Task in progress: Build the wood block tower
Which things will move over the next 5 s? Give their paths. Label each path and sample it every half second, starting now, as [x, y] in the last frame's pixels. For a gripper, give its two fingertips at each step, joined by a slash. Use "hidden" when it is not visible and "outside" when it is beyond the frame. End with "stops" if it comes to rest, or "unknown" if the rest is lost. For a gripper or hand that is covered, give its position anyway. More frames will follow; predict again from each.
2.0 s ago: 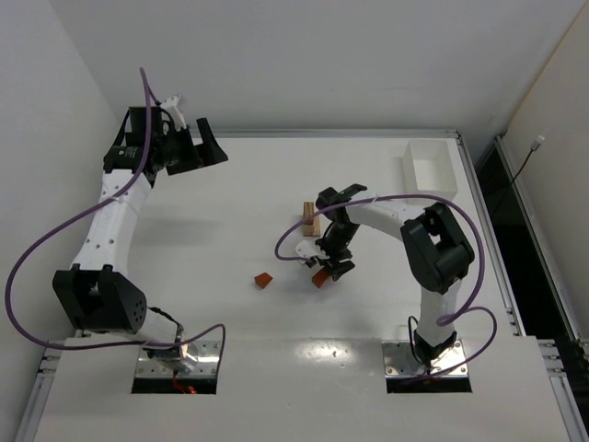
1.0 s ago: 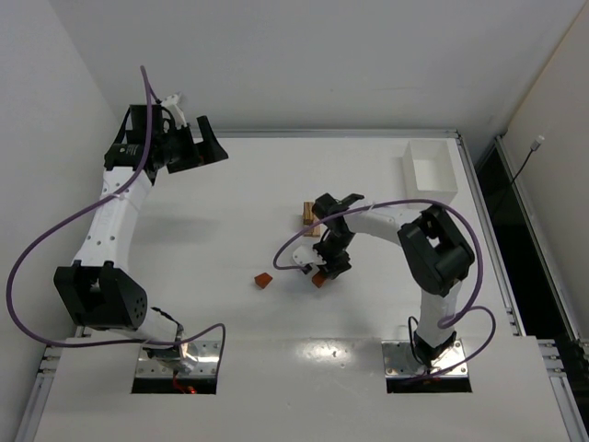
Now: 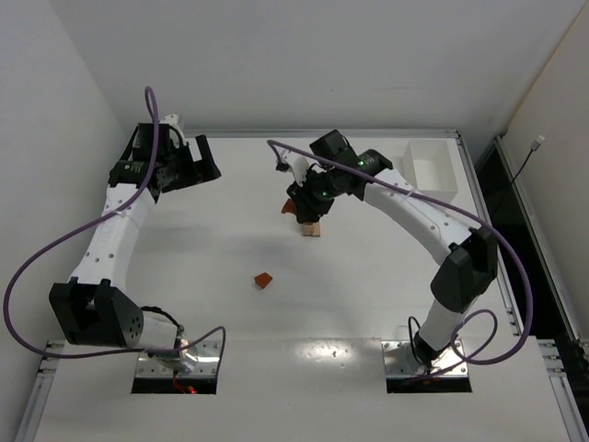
reddish-brown wood block: [291, 207] [297, 200] [303, 198] [308, 198] [309, 203] stops
robot's left gripper: [191, 182]/[221, 174] [183, 181]/[215, 173] [186, 182]/[217, 172] [189, 183]/[219, 173] [190, 182]/[220, 172] [193, 184]/[222, 175] [193, 184]/[223, 174] [195, 185]/[224, 175] [198, 183]/[227, 174] [213, 224]/[243, 225] [249, 260]/[268, 276]
robot's right gripper: [300, 220]/[303, 214] [307, 194]/[314, 193] [307, 194]/[314, 195] [304, 201]/[311, 202] [307, 207]/[314, 207] [307, 211]/[313, 211] [307, 212]/[313, 212] [306, 211]/[314, 212] [297, 212]/[316, 212] [326, 203]/[349, 189] [375, 214]/[401, 197]

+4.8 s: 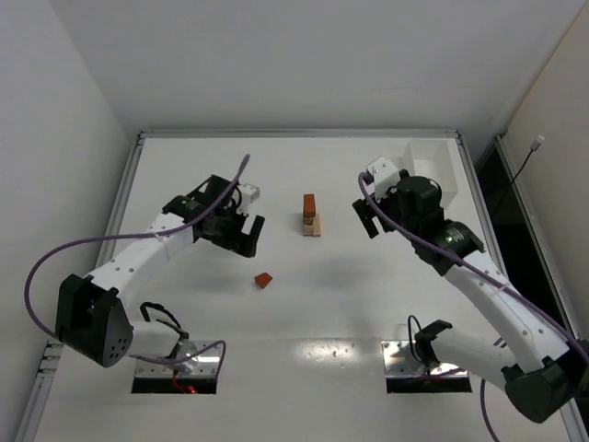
reddish-brown triangular wood block: [263, 280] [263, 280] [263, 280] [263, 280] [263, 280] [263, 280] [263, 280] [270, 274] [275, 211] [270, 171] [264, 155]
robot's left gripper: [229, 243]/[255, 255] [258, 266]/[273, 281] [257, 276]/[269, 287] [262, 276]/[270, 284] [260, 276]/[269, 283] [256, 277]/[264, 283] [257, 281]/[261, 285] [261, 280]/[266, 284] [275, 214]/[278, 212] [262, 169]/[261, 165] [260, 166]/[259, 163]
robot's right gripper: [363, 214]/[388, 197] [387, 214]/[415, 198] [397, 216]/[427, 202] [395, 218]/[424, 204] [395, 218]/[424, 204] [394, 218]/[422, 204] [392, 219]/[419, 205] [386, 221]/[413, 206] [347, 210]/[369, 200] [315, 172]/[329, 173] [286, 152]/[294, 150]

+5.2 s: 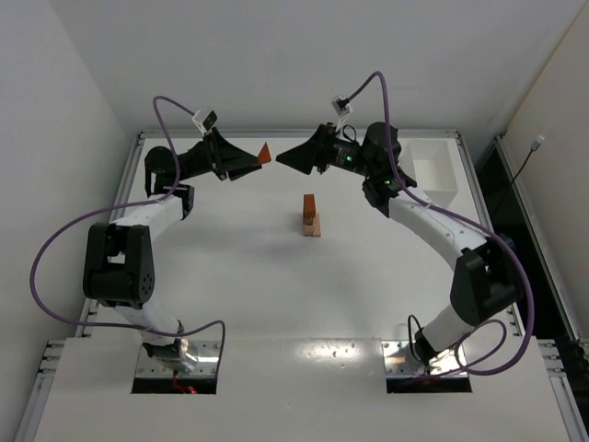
reddish-brown triangular wood block: [264, 155] [266, 158] [267, 159] [267, 159] [267, 159] [286, 164] [335, 185] [369, 213] [368, 218] stops
robot's left gripper: [260, 166]/[259, 163] [262, 168]/[261, 164] [264, 171]/[263, 168] [264, 171]/[263, 168] [264, 171]/[262, 168] [254, 182]/[256, 167] [217, 181]/[239, 174] [207, 186]/[232, 181] [205, 182]/[231, 177] [207, 182]/[233, 176] [208, 191]/[234, 185]
robot's right gripper: [278, 158]/[286, 154] [268, 161]/[275, 158] [265, 155]/[269, 153] [262, 163]/[267, 160] [265, 162]/[267, 161] [283, 160]/[286, 158] [328, 184]/[333, 182] [374, 215]/[380, 213] [362, 223]/[368, 221] [358, 220]/[371, 215] [360, 224]/[375, 219]

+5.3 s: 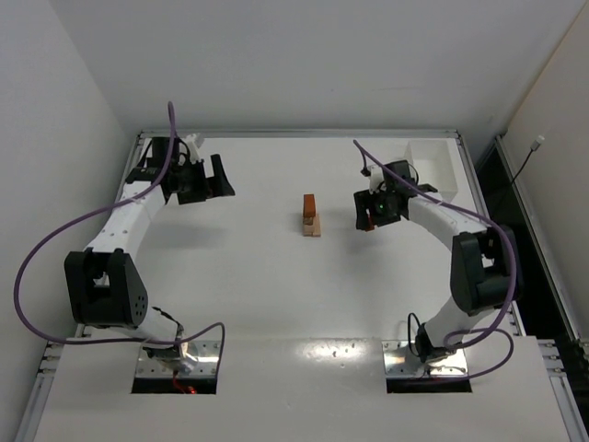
reddish-brown triangular wood block: [367, 222] [367, 222] [367, 222] [368, 221] [370, 196] [345, 178] [316, 194] [309, 196] stops
robot's left gripper: [209, 198]/[235, 193] [209, 196]/[235, 191] [209, 195]/[235, 191] [210, 195]/[236, 190] [206, 199]/[233, 193] [199, 204]/[227, 196] [194, 206]/[223, 198] stops
robot's right gripper: [358, 227]/[373, 223] [359, 222]/[374, 218] [358, 220]/[373, 216] [367, 220]/[369, 220] [367, 204]/[373, 203] [349, 170]/[355, 171] [312, 193]/[318, 193] [305, 196]/[311, 195] stops

